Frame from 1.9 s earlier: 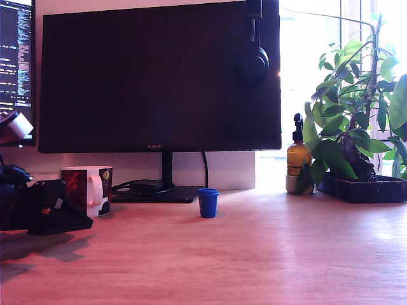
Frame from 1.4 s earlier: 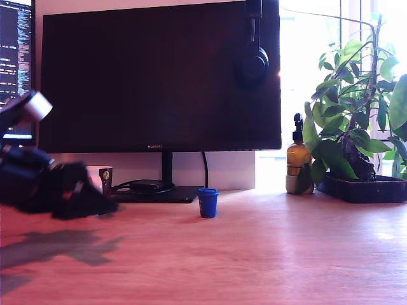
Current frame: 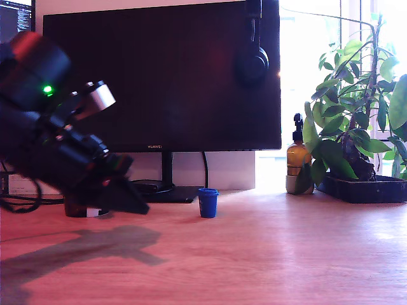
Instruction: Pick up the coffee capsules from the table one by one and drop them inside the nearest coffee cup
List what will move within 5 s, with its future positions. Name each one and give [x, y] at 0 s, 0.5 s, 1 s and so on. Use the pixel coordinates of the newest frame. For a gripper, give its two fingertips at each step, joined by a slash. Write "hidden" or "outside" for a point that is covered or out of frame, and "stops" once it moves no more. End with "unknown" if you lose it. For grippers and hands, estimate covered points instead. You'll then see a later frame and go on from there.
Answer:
gripper: [146, 212]/[146, 212] [166, 190]/[166, 190] [162, 189]/[171, 188] [157, 173]/[184, 173] [163, 178]/[190, 179] [186, 172]/[212, 172] [198, 186]/[223, 187] [202, 203]/[227, 205] [202, 204]/[228, 205] [210, 205]/[222, 206] [211, 205]/[222, 206]

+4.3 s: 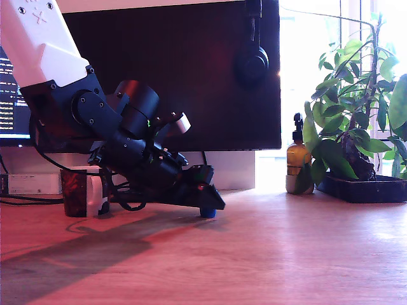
blue coffee capsule: [208, 203] [210, 198] [206, 196] [191, 163] [179, 140] [163, 125] [116, 125] [57, 123] [53, 125] [54, 132] [65, 142]
gripper: [205, 207]/[226, 207] [212, 202]/[222, 202] [208, 199]/[218, 199] [191, 170]/[202, 168] [177, 147]/[188, 144] [159, 129]/[171, 126] [106, 131]/[118, 128] [53, 129]/[67, 127] [49, 129]/[63, 126] [49, 136]/[63, 134] [64, 145]/[77, 143]

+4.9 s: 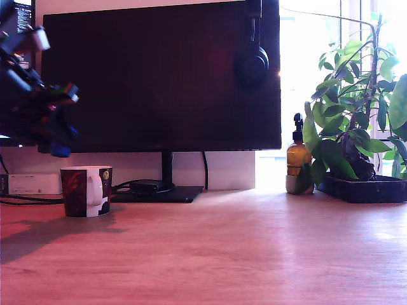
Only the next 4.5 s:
blue coffee capsule: [63, 141] [73, 144] [81, 149] [83, 154] [83, 154] hidden hidden hidden hidden hidden
gripper: [59, 147]/[72, 146] [73, 142]/[86, 141] [78, 149]/[90, 148] [79, 161]/[91, 160] [80, 159]/[93, 158] [71, 155]/[105, 151] [76, 160]/[93, 158] [74, 111]/[74, 111] [16, 103]/[16, 103] outside

